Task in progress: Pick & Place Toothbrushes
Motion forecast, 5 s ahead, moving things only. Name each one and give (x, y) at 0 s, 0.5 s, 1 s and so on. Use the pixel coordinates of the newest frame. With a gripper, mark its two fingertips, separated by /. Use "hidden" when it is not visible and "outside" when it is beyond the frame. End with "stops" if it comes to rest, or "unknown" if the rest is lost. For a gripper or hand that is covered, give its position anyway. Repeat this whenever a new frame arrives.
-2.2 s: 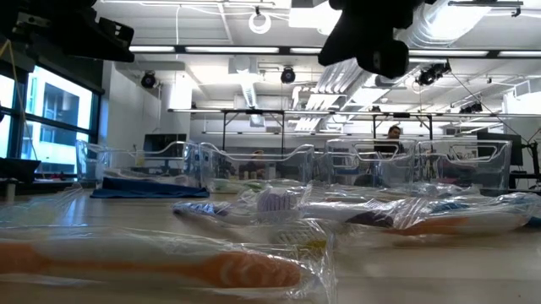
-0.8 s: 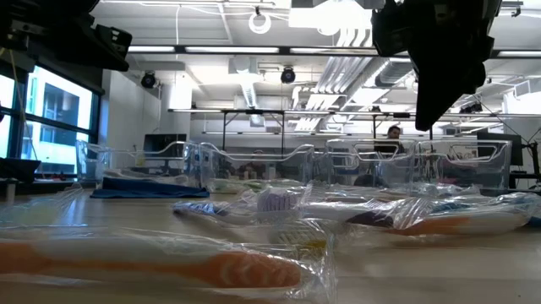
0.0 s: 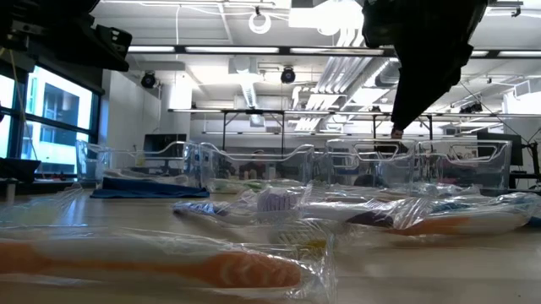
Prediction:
wrapped orange toothbrush: (401, 200) (401, 200) (401, 200) (401, 200) (402, 197) (401, 178) (389, 113) (379, 82) (357, 91) (357, 109) (358, 131)
robot's left gripper: (126, 69)/(126, 69) (121, 75)/(121, 75) (121, 77)/(121, 77) (118, 81)/(117, 81) stops
robot's right gripper: (397, 121)/(399, 126) (419, 198)/(418, 193) (419, 209)/(414, 205) (415, 219)/(411, 215) (417, 218)/(416, 218) (411, 182)/(411, 182) (389, 114)/(389, 115) (384, 87)/(384, 88) (350, 90)/(351, 90) (355, 105)/(357, 105) (360, 139)/(362, 139)

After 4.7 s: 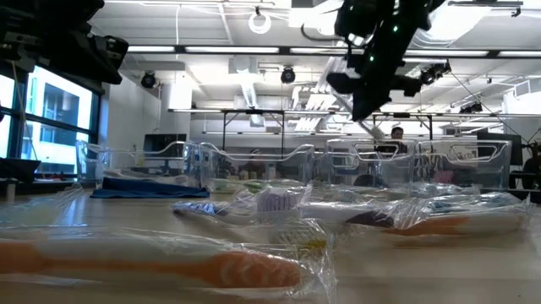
wrapped orange toothbrush: (357, 116) (359, 141) (361, 164) (363, 179) (363, 186) stops
robot's right gripper: (358, 120)/(360, 120) (359, 148)/(361, 148) (356, 153)/(364, 152) (349, 136)/(358, 137) (348, 100)/(349, 101) (347, 82)/(347, 82) (357, 60)/(357, 60) (367, 66)/(367, 66) (382, 110)/(382, 110) (403, 151)/(403, 152) (414, 150)/(405, 156)

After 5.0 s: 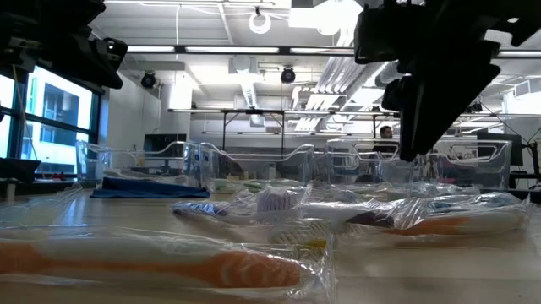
wrapped blue toothbrush: (411, 204) (411, 204) (411, 204) (411, 201) (392, 162) (362, 94) (357, 63) (374, 100) (402, 118) (416, 144) (421, 164)
robot's right gripper: (414, 150)/(405, 156) (420, 195)/(410, 194) (411, 212)/(404, 208) (408, 210)/(406, 209) (397, 173)/(396, 173) (358, 77)/(358, 78) (357, 65)/(357, 66) (364, 100)/(365, 101) (403, 120)/(404, 120) (413, 144)/(415, 144) (424, 154)/(426, 153)

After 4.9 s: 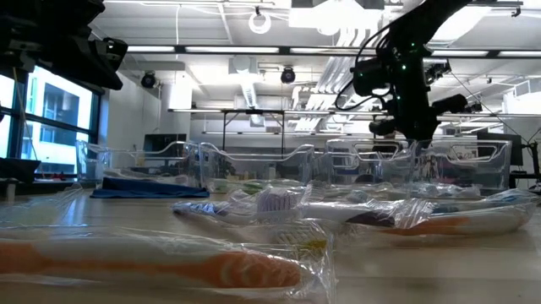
wrapped blue toothbrush: (420, 159) (427, 187) stops
robot's left gripper: (120, 87)/(120, 87) (120, 87)/(119, 87) (120, 87)/(120, 87) (120, 87)/(120, 87) (120, 87)/(120, 87) (120, 87)/(120, 87) (120, 87)/(120, 87) (122, 85)/(122, 85) (126, 84)/(126, 84) (132, 84)/(131, 84) (144, 82)/(144, 82)
robot's right gripper: (424, 153)/(426, 153) (421, 155)/(429, 151) (419, 140)/(419, 140) (387, 128)/(387, 128) (347, 90)/(347, 90) (325, 30)/(325, 30) (320, 14)/(320, 14) (322, 11)/(322, 11) (331, 39)/(331, 39) (380, 22)/(380, 22) (390, 25)/(390, 25)

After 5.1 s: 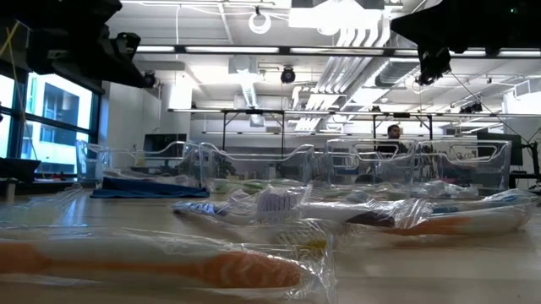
robot's left gripper: (145, 86)/(145, 86) (164, 86)/(163, 86) (177, 80)/(177, 80) (197, 63)/(197, 63) (232, 96)/(231, 96) (261, 109)/(260, 109) (268, 133)/(268, 133) (270, 142)/(267, 143) (278, 162)/(253, 172) (278, 193)/(255, 201) (259, 202)/(233, 205)
robot's right gripper: (391, 25)/(391, 25) (393, 21)/(393, 21) (393, 21)/(393, 21) (390, 26)/(390, 26) (390, 27)/(390, 27) (390, 34)/(390, 34) (387, 44)/(387, 44) (384, 54)/(384, 54) (384, 55)/(384, 55) (385, 58)/(385, 58) (385, 59)/(385, 59)

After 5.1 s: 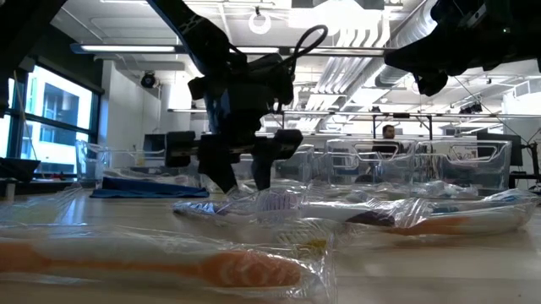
wrapped purple toothbrush: (277, 195) (277, 195) (280, 194) (284, 184) (283, 170) (259, 141) (223, 136) (188, 130) (153, 125) (156, 126) (153, 132)
robot's left gripper: (257, 202)/(231, 206) (244, 205)/(237, 206) (247, 205)/(247, 205) (256, 180)/(255, 180) (253, 163)/(253, 163) (228, 138)/(228, 138) (194, 108)/(194, 108) (167, 111)/(167, 111) (136, 119)/(136, 119) stops

